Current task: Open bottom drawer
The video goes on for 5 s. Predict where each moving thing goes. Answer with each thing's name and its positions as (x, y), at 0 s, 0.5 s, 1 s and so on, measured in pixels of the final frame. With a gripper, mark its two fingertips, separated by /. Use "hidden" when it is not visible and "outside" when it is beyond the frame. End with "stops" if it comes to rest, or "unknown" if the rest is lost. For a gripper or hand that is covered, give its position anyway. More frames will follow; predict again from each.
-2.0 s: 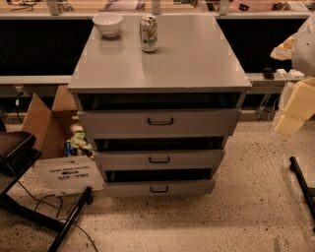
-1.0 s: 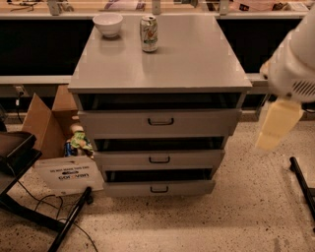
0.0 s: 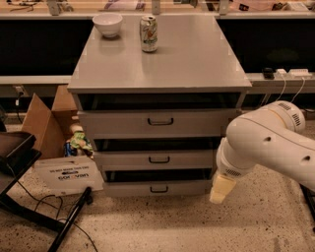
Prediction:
robot gripper with yellow fingers: (221, 143)/(215, 202) (214, 148)/(209, 203) (208, 152)/(202, 204) (201, 157)/(197, 205) (198, 163)/(195, 208) (196, 169)/(195, 213) (195, 178)/(194, 221) (193, 180)/(194, 220) (193, 178)/(194, 215) (194, 179)/(194, 211) (194, 184)/(195, 206)

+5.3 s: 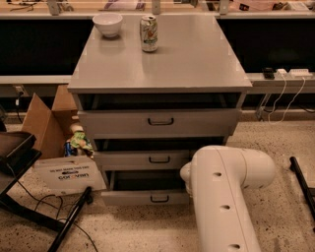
gray drawer with black handle: (159, 187) (160, 191) (160, 191) (160, 191) (160, 191) (160, 191) (160, 191) (160, 195) (160, 201) (161, 203) (161, 205)
robot gripper with yellow fingers: (194, 187)/(195, 203) (195, 194)/(195, 205) (195, 194)/(195, 205) (196, 194)/(196, 205) (196, 194)/(197, 210) (196, 193)/(197, 215) (200, 192)/(201, 226) (203, 203)/(204, 233) (204, 215)/(205, 227) (205, 219)/(206, 231) (206, 222)/(207, 234)

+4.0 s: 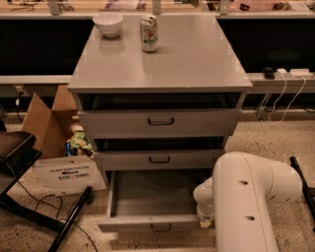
gray drawer with black handle: (160, 201) (161, 203) (161, 205) (161, 206) (161, 207) (161, 207) (161, 208) (161, 208) (161, 208) (161, 210) (161, 213)
robot gripper with yellow fingers: (204, 215)/(205, 227) (205, 219)/(206, 231) (206, 222)/(207, 234) (206, 225)/(207, 236) (207, 226)/(208, 237) (207, 226)/(208, 238) (207, 227)/(208, 241) (207, 228)/(208, 249) (209, 225)/(211, 250) (209, 230)/(210, 250) (211, 237)/(212, 248)

